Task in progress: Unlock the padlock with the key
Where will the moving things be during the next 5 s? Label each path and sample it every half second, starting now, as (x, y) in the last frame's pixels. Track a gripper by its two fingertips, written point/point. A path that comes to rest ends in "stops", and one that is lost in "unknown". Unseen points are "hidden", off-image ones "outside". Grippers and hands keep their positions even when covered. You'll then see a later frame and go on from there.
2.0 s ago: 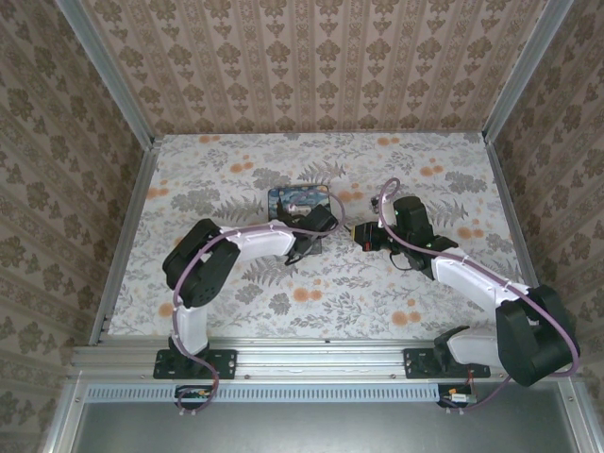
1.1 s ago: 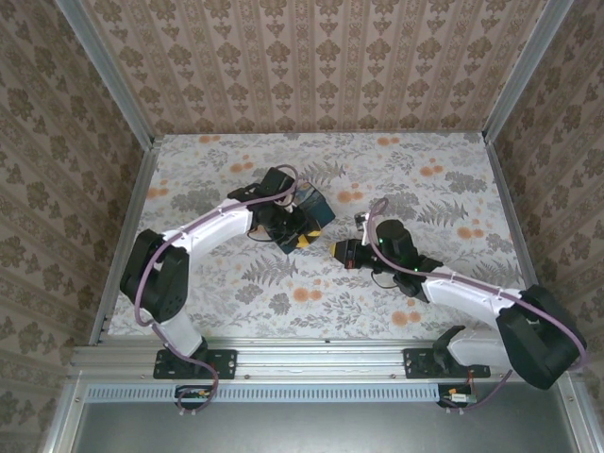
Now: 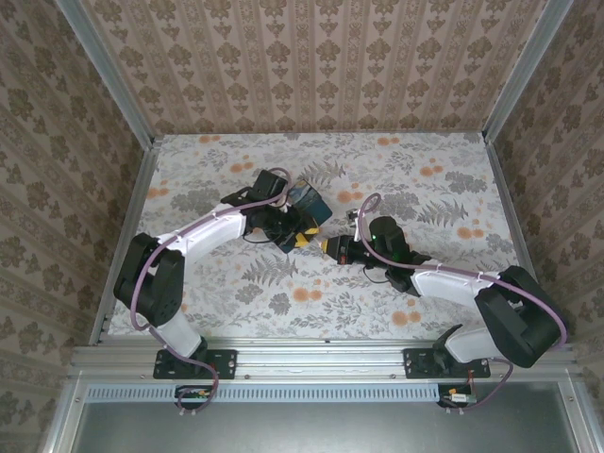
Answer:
blue painted tin lockbox: (298, 216) (298, 216) (297, 215) (296, 215) (296, 216) (296, 216) (290, 217) (286, 218) (291, 221) stops
small metal key on a ring: (317, 243) (317, 242) (316, 241) (316, 239) (316, 239) (312, 238) (307, 237) (304, 236) (310, 239) stops
robot's left gripper: (310, 239)/(316, 233) (309, 239)/(315, 233) (309, 238)/(315, 232) (309, 236)/(314, 230) (309, 239)/(314, 232) (309, 238)/(315, 231) (310, 237)/(315, 230) (299, 234)/(304, 226) (303, 237)/(308, 229) stops
robot's right gripper: (323, 244)/(323, 244) (323, 244)/(323, 244) (321, 243)/(321, 243) (320, 241)/(320, 241) (321, 240)/(321, 240) (316, 239)/(316, 239) (313, 236)/(316, 236) (327, 239)/(335, 232) (317, 237)/(323, 228) (313, 233)/(318, 224) (313, 240)/(316, 232)

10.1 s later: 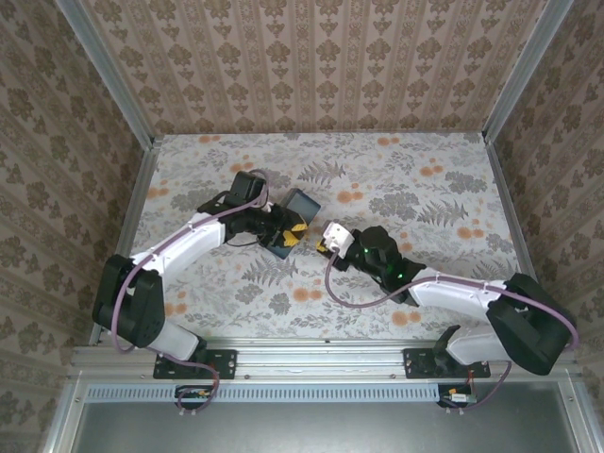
robot's right gripper: (317, 241)/(322, 232) (312, 236)/(314, 231) (310, 234)/(312, 228) (308, 239)/(310, 232) (306, 241)/(306, 236) (305, 241)/(306, 236) (305, 241)/(305, 238) (303, 243)/(304, 238) (301, 244)/(301, 240) (301, 241)/(301, 239) (300, 238)/(301, 237)

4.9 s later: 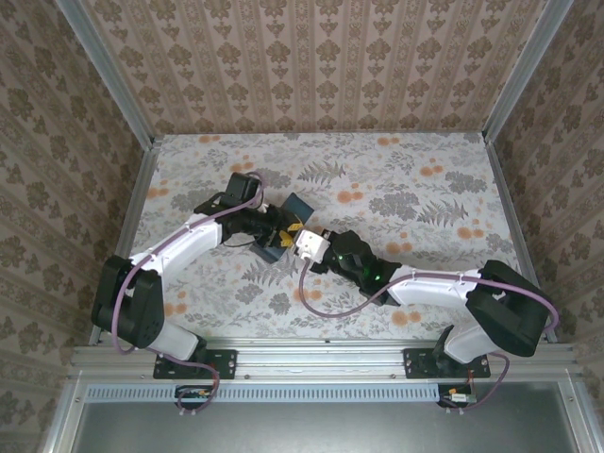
blue painted tin lockbox: (282, 227) (282, 227) (281, 226) (281, 226) (282, 229) (287, 235) (293, 239) (293, 242) (290, 247) (285, 254) (278, 274)
small metal key on a ring: (296, 241) (298, 239) (299, 237) (296, 235) (292, 234) (290, 231) (288, 228) (289, 231) (287, 237) (282, 245) (273, 265)
robot's left gripper: (298, 237)/(302, 229) (295, 237)/(299, 229) (293, 235)/(297, 228) (292, 236)/(296, 228) (291, 236)/(295, 228) (285, 239)/(292, 226) (258, 235)/(266, 225) (260, 226)/(272, 220) (252, 219)/(263, 212) (256, 221)/(268, 216) (258, 223)/(269, 217)
robot's right gripper: (300, 239)/(301, 237) (300, 236)/(301, 235) (319, 217)/(325, 217) (298, 231)/(308, 231) (287, 233)/(295, 232) (287, 234)/(290, 234) (298, 231)/(301, 231) (302, 214)/(305, 214) (302, 222)/(305, 223) (293, 230)/(296, 229) (287, 257)/(288, 253)

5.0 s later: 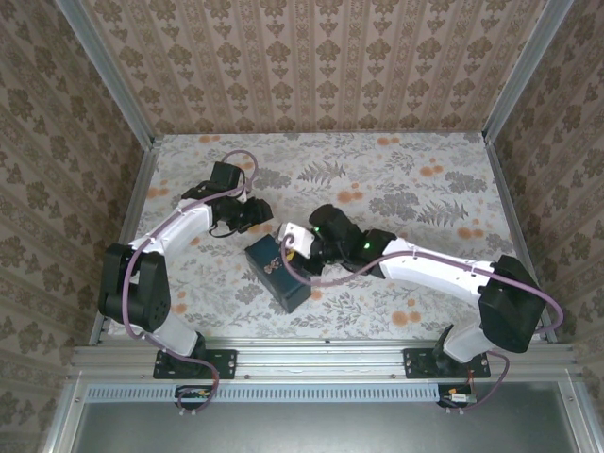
blue painted tin lockbox: (278, 274) (271, 276) (265, 268) (260, 265) (258, 278) (257, 281) (257, 281) (257, 281) (257, 281) (257, 281) (262, 277)
small metal key on a ring: (273, 265) (265, 268) (259, 259) (260, 255) (286, 271) (285, 274) (285, 273) (285, 273) (285, 273) (286, 273) (288, 262)
robot's left gripper: (258, 223)/(269, 217) (255, 225)/(267, 219) (247, 224)/(260, 219) (247, 225)/(259, 220) (250, 230)/(261, 224) (249, 225)/(261, 220) (245, 230)/(258, 224) (241, 245)/(254, 238) (231, 252)/(243, 243) (231, 250)/(242, 241) (238, 251)/(250, 243)
robot's right gripper: (287, 258)/(288, 253) (288, 264)/(288, 260) (278, 251)/(278, 248) (277, 246)/(276, 236) (298, 271)/(294, 258) (305, 253)/(308, 237) (307, 259)/(308, 245) (302, 271)/(300, 258) (296, 276)/(293, 263) (294, 278)/(292, 268) (297, 272)/(297, 264)

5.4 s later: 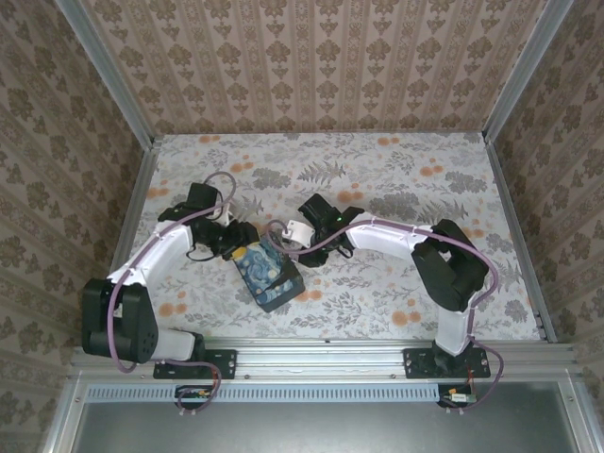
blue painted tin lockbox: (267, 274) (270, 265) (293, 230) (295, 222) (297, 214) (298, 223) (299, 232) (297, 238) (289, 243) (282, 242) (278, 242)
small metal key on a ring: (289, 253) (293, 244) (294, 230) (294, 224) (298, 218) (298, 224) (297, 229) (294, 229) (285, 229) (277, 228) (272, 227)
robot's left gripper: (246, 250)/(258, 242) (248, 250)/(261, 242) (254, 240)/(265, 232) (260, 229)/(269, 221) (255, 199)/(264, 190) (261, 180)/(272, 173) (290, 196)/(301, 193) (294, 197)/(304, 194) (288, 198)/(296, 193) (287, 192)/(294, 186) (283, 205)/(290, 196)
robot's right gripper: (303, 258)/(306, 251) (304, 253)/(309, 246) (302, 236)/(309, 230) (303, 232)/(311, 226) (307, 223)/(313, 217) (301, 231)/(306, 226) (305, 236)/(311, 231) (305, 229)/(311, 224) (295, 227)/(301, 221) (287, 224)/(293, 219) (281, 227)/(291, 220)

